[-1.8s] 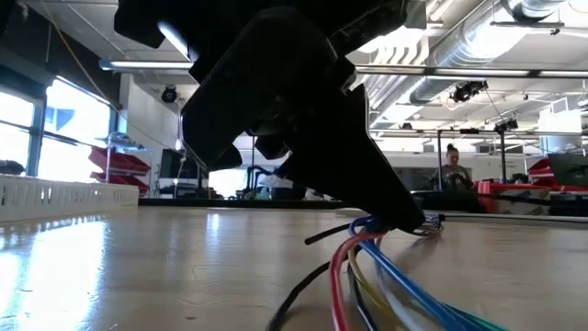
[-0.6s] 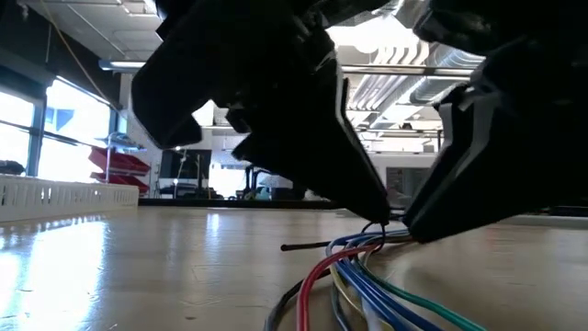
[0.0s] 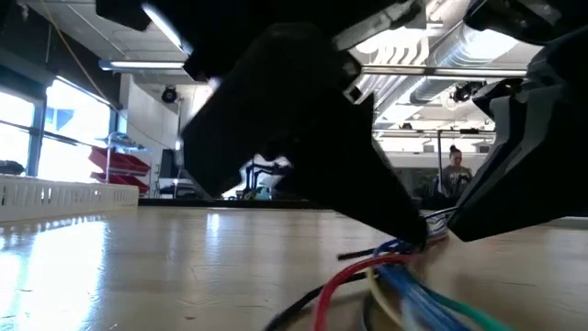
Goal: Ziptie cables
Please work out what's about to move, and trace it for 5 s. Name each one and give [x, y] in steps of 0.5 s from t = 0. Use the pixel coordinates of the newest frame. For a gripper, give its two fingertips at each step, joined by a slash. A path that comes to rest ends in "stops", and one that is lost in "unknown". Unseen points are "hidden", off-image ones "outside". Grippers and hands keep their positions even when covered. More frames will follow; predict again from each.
multicolored wire bundle: [395, 261] [398, 263] [400, 264] [396, 265] [391, 266] [386, 267] stops
black zip tie: [439, 214] [461, 219] [483, 223] [493, 226] [502, 228] [510, 231] [491, 211] [482, 216] [478, 225] stops
robot's left gripper: [415, 221]/[420, 233] [431, 235]/[432, 238] [417, 249]/[417, 249] [413, 250]/[413, 250] [414, 251]/[414, 251] [406, 263]/[406, 263] [408, 264]/[408, 264] [412, 263]/[412, 263] stops
robot's right gripper: [451, 233]/[451, 233] [455, 235]/[455, 235] [571, 269]/[571, 269] [503, 235]/[476, 215] [444, 237]/[443, 235] outside outside [462, 224]/[441, 204] [443, 259]/[437, 251] [442, 258]/[431, 243] [431, 243]/[422, 229]

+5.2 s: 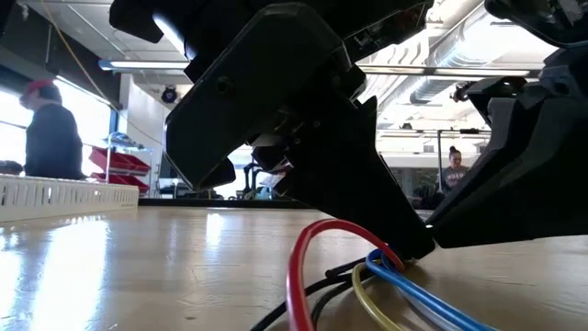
multicolored wire bundle: [386, 268] [393, 268] [380, 267] [380, 267] [380, 268] [376, 267] [365, 267] [364, 267] [362, 266] [352, 261] [342, 256]
black zip tie: [478, 222] [496, 222] [487, 217] [476, 219] [469, 217] [470, 219] [476, 225] [469, 228] [468, 228] [466, 226] [464, 223]
black zip tie: [487, 215] [489, 215] [485, 215] [484, 215] [480, 215] [478, 215] [474, 214] [472, 214] stops
robot's left gripper: [413, 262]/[413, 262] [413, 265]/[413, 265] [407, 266]/[407, 266] [412, 259]/[412, 261] [405, 247]/[407, 258] [397, 252]/[397, 253] [388, 255]/[388, 255] [390, 257]/[390, 257] [390, 257]/[390, 258] [381, 259]/[381, 260] [321, 157]/[322, 166]
robot's right gripper: [431, 238]/[429, 235] [549, 248]/[548, 248] [510, 224]/[496, 216] [462, 248]/[453, 239] [455, 247]/[455, 247] [472, 253]/[472, 253] [526, 254]/[523, 252] [432, 258]/[415, 236] [416, 252]/[416, 251] [510, 269]/[510, 269] [529, 208]/[495, 191]

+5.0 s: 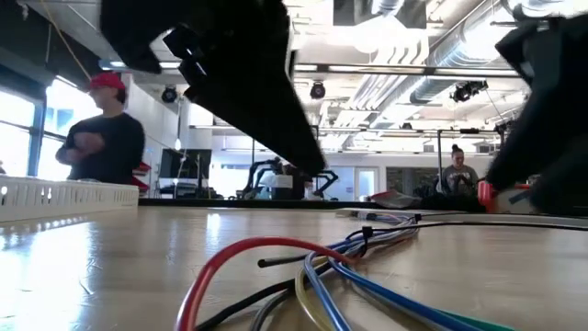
white slotted cable tray: [57, 198] [57, 198] [57, 198] [84, 199] [210, 199] [213, 199] [214, 199] [214, 197] [213, 195] [198, 199] [194, 200]
robot's left gripper: [321, 157]/[322, 166] [120, 133]/[131, 143] [59, 182]/[86, 188] [84, 198]/[95, 200] [161, 194]/[162, 193] [231, 136]/[232, 136] [231, 175]/[228, 184] [244, 169]/[243, 181] [240, 187]/[237, 204] [247, 196]/[247, 196] [232, 181]/[231, 190]
robot's right gripper: [529, 208]/[495, 191] outside/[519, 89] [580, 81]/[509, 80] [575, 68]/[507, 71] outside outside outside outside outside outside [498, 166]/[445, 147]

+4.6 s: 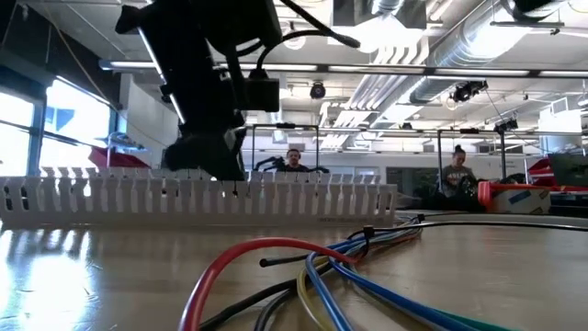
multicolored wire bundle: [342, 256] [340, 256] [338, 257] [278, 243] [219, 229] [209, 218] [198, 207] [188, 196] [185, 183] [211, 92] [204, 109]
black zip tie: [464, 223] [464, 223] [464, 223] [325, 185] [186, 147] [128, 141] [71, 135] [14, 129] hidden [71, 10] [106, 5]
black zip tie: [470, 213] [469, 214] [469, 214] [436, 213] [404, 211] [409, 215] [413, 219] [418, 223] [422, 216] [417, 156] [357, 157]
robot's left gripper: [246, 193]/[246, 194] [229, 165]/[228, 173] [226, 86]/[225, 79] [92, 94]/[89, 92] [121, 123]/[108, 122] [138, 235]/[128, 257] [92, 283]/[91, 284] outside outside [31, 14]/[31, 14] [86, 7]/[86, 7]
robot's right gripper: outside/[519, 6] [471, 201]/[423, 182] [416, 263]/[392, 254] [252, 177]/[252, 177] [237, 224]/[238, 225] [234, 232]/[241, 235] [368, 140]/[352, 141] [429, 205]/[392, 189] [406, 246]/[362, 228] [409, 254]/[407, 253] [401, 159]/[401, 159]

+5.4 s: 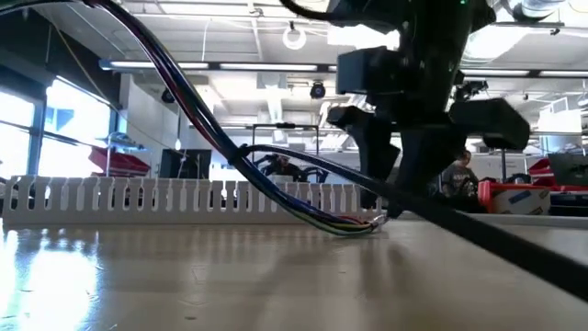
multicolored wire bundle: [204, 120] [203, 116] [200, 127] [191, 150] [190, 179] [190, 196] [188, 201] stops
black zip tie: [90, 2] [77, 13] [71, 68] [58, 167] [42, 194] [57, 162] [76, 123] [72, 122] [72, 122] [72, 122] [148, 101]
black zip tie: [354, 177] [342, 184] [322, 194] [310, 196] [321, 206] [303, 172] [286, 128] [295, 120] [287, 133] [243, 198] [282, 125]
robot's left gripper: outside outside [71, 60]/[71, 60] [80, 151]/[80, 151] [67, 166]/[57, 176] [79, 136]/[67, 144] [79, 124]/[68, 127] [96, 104]/[92, 106] [72, 155]/[68, 159] [87, 183]/[80, 184] [197, 70]/[197, 67]
robot's right gripper: [386, 212]/[365, 205] [390, 238]/[387, 237] [379, 149]/[379, 149] [367, 145]/[367, 145] [370, 148]/[370, 148] [371, 167]/[371, 167] [375, 182]/[372, 179] [361, 145]/[355, 141] [286, 129]/[291, 136] [252, 171]/[259, 174] [259, 175]/[262, 176]

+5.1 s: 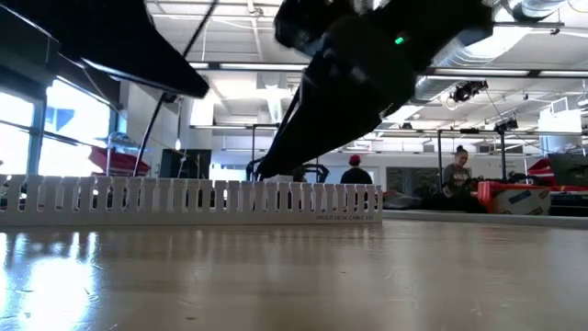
black zip tie: [164, 97] [134, 87] [120, 97] [124, 139] [126, 147] [126, 147] [126, 147] [126, 145] [127, 143] [132, 131] [147, 131]
black zip tie: [290, 110] [287, 115] [289, 109] [297, 194] [280, 204] [272, 171] [267, 132] [264, 118] [260, 110] [263, 117] [274, 124]
robot's left gripper: [207, 87]/[207, 85] outside [113, 13]/outside [134, 145]/[125, 144] [138, 143]/[130, 141] [142, 142]/[134, 141] [145, 141]/[138, 140] [148, 141]/[142, 139] [160, 137]/[156, 136] [199, 130]/[201, 129] [199, 130]/[201, 129]
robot's right gripper: [262, 173]/[264, 172] [276, 107]/[281, 110] outside [250, 159]/[264, 165] [260, 178]/[263, 179] [257, 197]/[258, 197] [252, 192]/[254, 192] [265, 151]/[278, 148] [252, 137]/[254, 137] [249, 161]/[249, 161] [259, 162]/[259, 162]

